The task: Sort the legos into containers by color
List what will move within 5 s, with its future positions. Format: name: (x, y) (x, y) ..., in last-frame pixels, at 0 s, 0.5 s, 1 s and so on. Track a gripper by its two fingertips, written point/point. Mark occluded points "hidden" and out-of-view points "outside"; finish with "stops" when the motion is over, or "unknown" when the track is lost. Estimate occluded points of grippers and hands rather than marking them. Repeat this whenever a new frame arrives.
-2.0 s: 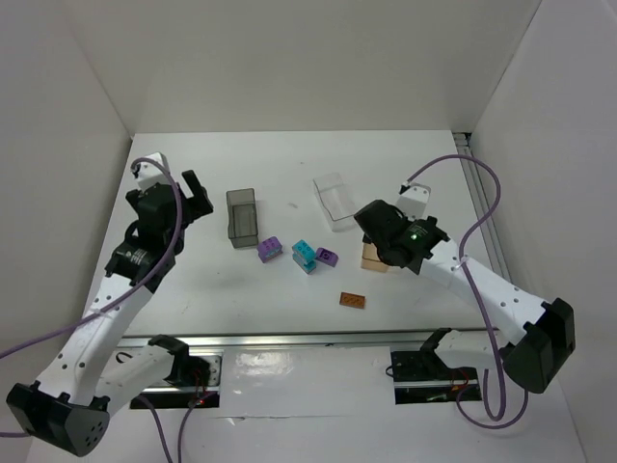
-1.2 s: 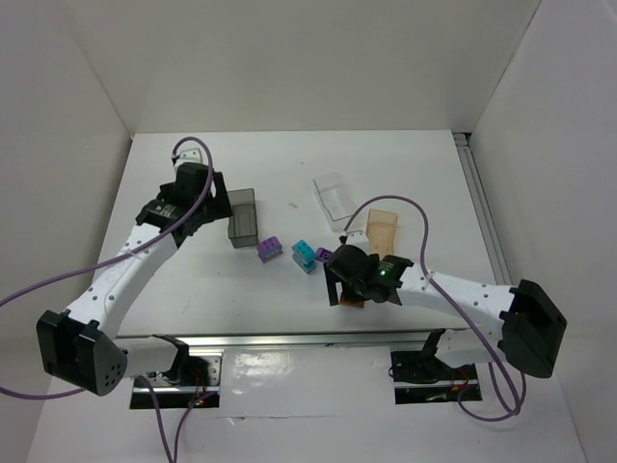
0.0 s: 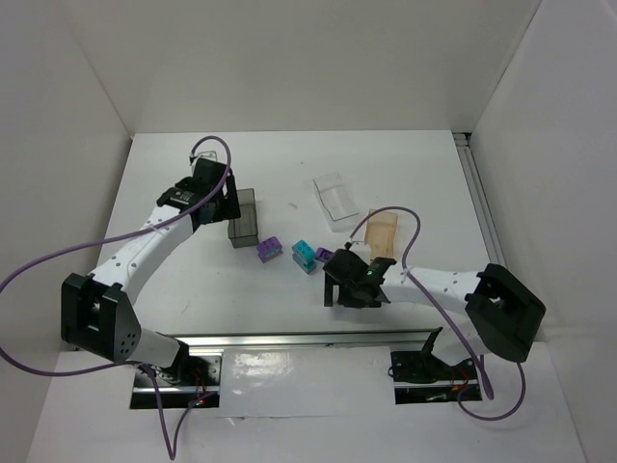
small purple lego brick: (327, 257) (327, 257) hidden (327, 257) (327, 257) hidden hidden (333, 253) hidden (373, 250) hidden
robot's right gripper: (330, 302)/(362, 303) (328, 295)/(352, 299) (328, 259)/(353, 266) (336, 191)/(358, 197) (331, 197)/(357, 200) (325, 259)/(345, 253) (322, 256)/(343, 247) (326, 248)/(336, 245) (368, 220)/(380, 222) (344, 229)/(373, 230) (295, 255)/(320, 242)

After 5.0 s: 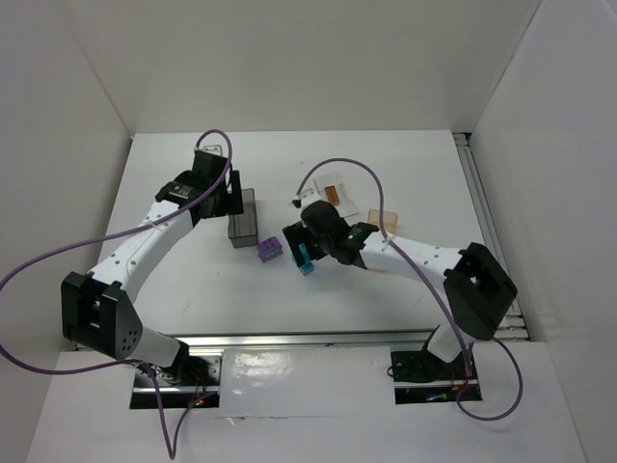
rounded teal printed lego: (302, 253) (300, 251) (310, 225) (306, 238) (303, 243) (302, 245) (302, 246) (302, 246) (302, 246) (299, 250) (297, 251)
long teal lego brick: (303, 263) (301, 261) (302, 238) (294, 253) (291, 259) (290, 261) (289, 263) (289, 263) (289, 263) (287, 268) (284, 269)
small teal lego brick: (302, 258) hidden (306, 230) (299, 246) (296, 252) (295, 254) (294, 256) (294, 257) (294, 257) (292, 260) (289, 262)
brown-orange lego plate: hidden hidden (297, 238) (290, 259) (288, 265) (287, 267) (286, 269) (285, 268) (285, 268) (283, 273) (281, 275)
robot's left gripper: (205, 210)/(236, 206) (209, 209)/(240, 208) (264, 209)/(283, 218) (277, 216)/(289, 229) (287, 235)/(291, 244) (293, 239)/(294, 245) (295, 243)/(295, 247) (295, 243)/(296, 249) (293, 241)/(295, 248) (288, 232)/(289, 242) (289, 237)/(286, 247)
robot's right gripper: (295, 254)/(321, 240) (297, 253)/(308, 247) (312, 222)/(321, 218) (305, 240)/(311, 235) (303, 248)/(307, 242) (301, 248)/(305, 243) (300, 248)/(303, 243) (299, 248)/(302, 243) (299, 248)/(302, 243) (299, 254)/(301, 248) (295, 254)/(297, 248)

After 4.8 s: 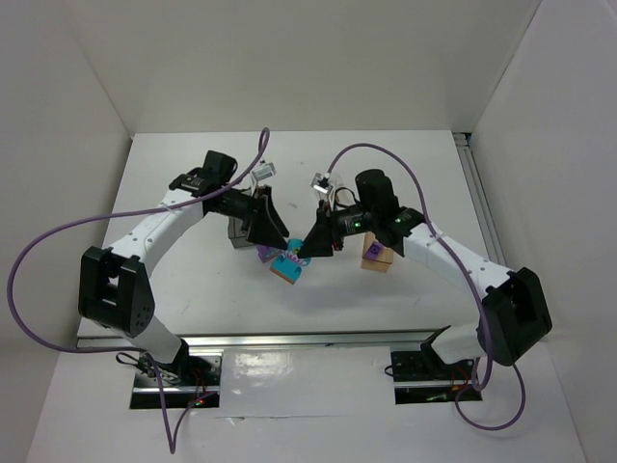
rounded teal printed lego: (298, 252) (295, 250) (292, 247) (282, 219) (273, 193) (268, 181) (267, 183) (260, 182) (231, 178) (237, 209) (241, 218)
long teal lego brick: (285, 270) (282, 269) (278, 266) (275, 240) (272, 215) (269, 203) (268, 207) (273, 215) (306, 236) (325, 237) (316, 246)
small teal lego brick: (290, 262) (287, 261) (284, 259) (277, 231) (272, 206) (269, 195) (267, 198) (273, 206) (306, 227) (325, 229) (315, 237)
brown-orange lego plate: (282, 276) (279, 274) (276, 272) (274, 246) (272, 221) (270, 210) (268, 214) (273, 222) (306, 241) (325, 242) (317, 252)
robot's left gripper: (289, 235)/(287, 245) (293, 241)/(290, 250) (292, 243)/(291, 246) (276, 212)/(278, 213) (263, 177)/(266, 175) (262, 181)/(264, 179) (264, 185)/(265, 183) (254, 181)/(256, 178) (221, 180)/(228, 176) (224, 213)/(243, 205) (254, 187)/(272, 187)
robot's right gripper: (297, 254)/(299, 248) (293, 250)/(295, 244) (291, 249)/(293, 244) (305, 235)/(320, 223) (288, 234)/(300, 230) (275, 212)/(281, 211) (265, 198)/(266, 198) (265, 215)/(266, 215) (302, 219)/(310, 220) (323, 227)/(333, 228) (305, 239)/(312, 236)

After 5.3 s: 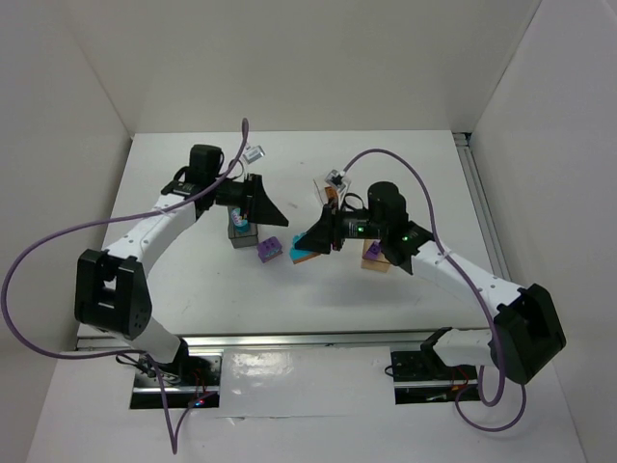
long teal lego brick: (304, 253) (303, 235) (301, 231) (297, 223) (287, 209) (284, 204) (283, 202) (283, 199) (277, 177) (276, 192) (283, 209)
small teal lego brick: (301, 242) (300, 225) (297, 221) (292, 214) (281, 200) (279, 196) (278, 194) (277, 190) (271, 170) (272, 184) (280, 201)
brown-orange lego plate: (306, 258) (304, 241) (303, 237) (298, 230) (288, 214) (286, 209) (286, 209) (291, 211) (318, 213) hidden (338, 215)
robot's left gripper: (283, 217)/(287, 221) (291, 229)/(290, 236) (298, 233)/(297, 236) (287, 222)/(286, 225) (281, 212)/(281, 212) (281, 209)/(281, 210) (281, 209)/(281, 209) (278, 203)/(278, 204) (273, 182)/(275, 182) (269, 201)/(275, 200) (277, 215)/(281, 215)
robot's right gripper: (296, 244)/(300, 239) (294, 226)/(298, 223) (292, 223)/(294, 220) (307, 213)/(318, 208) (292, 227)/(302, 225) (286, 210)/(292, 209) (286, 205)/(288, 205) (291, 212)/(295, 211) (319, 208)/(328, 210) (331, 195)/(342, 197) (320, 194)/(345, 194)

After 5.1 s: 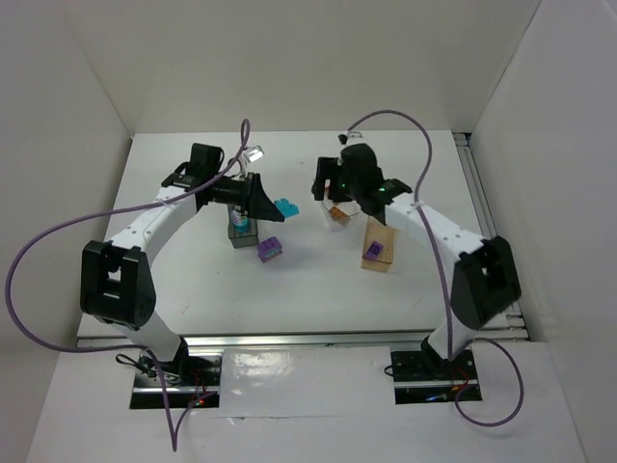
long teal lego brick: (285, 212) (293, 223) (292, 224) (292, 224) (292, 224) (292, 224) (269, 216) (244, 208) (237, 203) (242, 217) (242, 226)
small teal lego brick: (282, 205) (289, 214) (288, 215) (288, 215) (288, 215) (288, 215) (305, 200) (323, 184) (320, 189) (275, 203) (249, 208)
robot's left gripper: (279, 217)/(282, 218) (287, 226)/(287, 228) (287, 227)/(287, 229) (286, 228)/(288, 230) (286, 228)/(288, 230) (286, 228)/(287, 230) (288, 226)/(288, 228) (241, 213)/(248, 212) (227, 209)/(237, 206) (212, 193)/(237, 185) (163, 182)/(189, 166)
robot's right gripper: (314, 189)/(340, 189) (292, 204)/(304, 197) (290, 207)/(299, 200) (296, 204)/(301, 197) (287, 216)/(292, 210) (287, 216)/(289, 213) (309, 184)/(315, 183) (325, 181)/(334, 182) (326, 188)/(335, 189) (265, 205)/(274, 203) (233, 223)/(256, 214)

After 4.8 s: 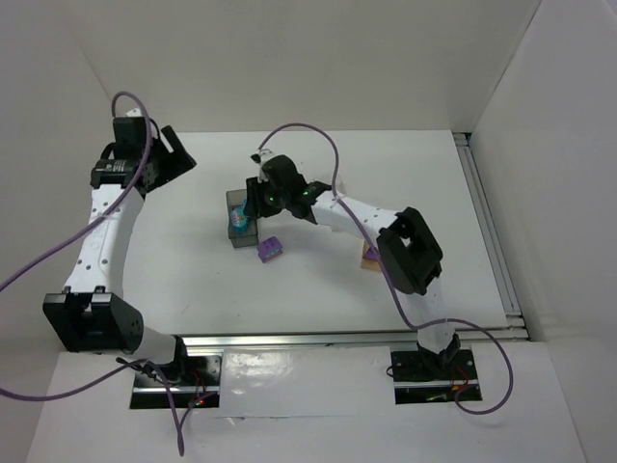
rounded purple printed lego: (269, 248) (269, 248) (268, 250) (271, 255) (266, 261) (265, 261) (276, 251) (303, 227) (305, 232) (318, 224) (362, 198)
robot's left gripper: (167, 177)/(193, 163) (168, 190)/(193, 175) (176, 197)/(200, 184) (177, 196)/(202, 184) (180, 196)/(205, 184) (181, 198)/(205, 186) (188, 196)/(213, 185) (262, 207)/(271, 209) (290, 225)/(290, 233) (297, 231)/(296, 234) (296, 222)/(298, 224)
robot's right gripper: (245, 213)/(255, 210) (260, 228)/(282, 220) (252, 241)/(273, 224) (260, 269)/(275, 253) (253, 265)/(268, 250) (257, 262)/(271, 249) (265, 261)/(273, 254) (300, 229)/(304, 224) (301, 236)/(302, 232) (303, 232)/(304, 228) (365, 206)/(374, 209)

